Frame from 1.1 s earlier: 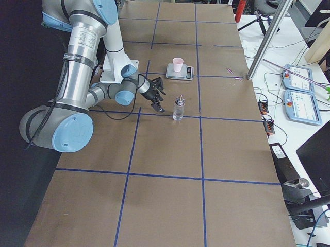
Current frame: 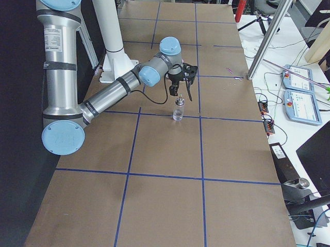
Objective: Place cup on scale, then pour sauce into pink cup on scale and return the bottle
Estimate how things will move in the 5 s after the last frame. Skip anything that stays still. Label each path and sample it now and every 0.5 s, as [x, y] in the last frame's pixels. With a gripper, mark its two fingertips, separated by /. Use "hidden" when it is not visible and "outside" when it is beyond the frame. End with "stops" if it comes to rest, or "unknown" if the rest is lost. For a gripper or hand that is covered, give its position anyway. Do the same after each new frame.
robot's right gripper: [181, 82]/[176, 95] [194, 94]/[191, 110] [199, 122]/[200, 139] [191, 149]/[195, 167] [180, 159]/[184, 178] [180, 159]/[185, 176] [182, 158]/[187, 175] [181, 159]/[185, 176] [179, 157]/[182, 175] [180, 156]/[183, 174] [181, 155]/[183, 173]

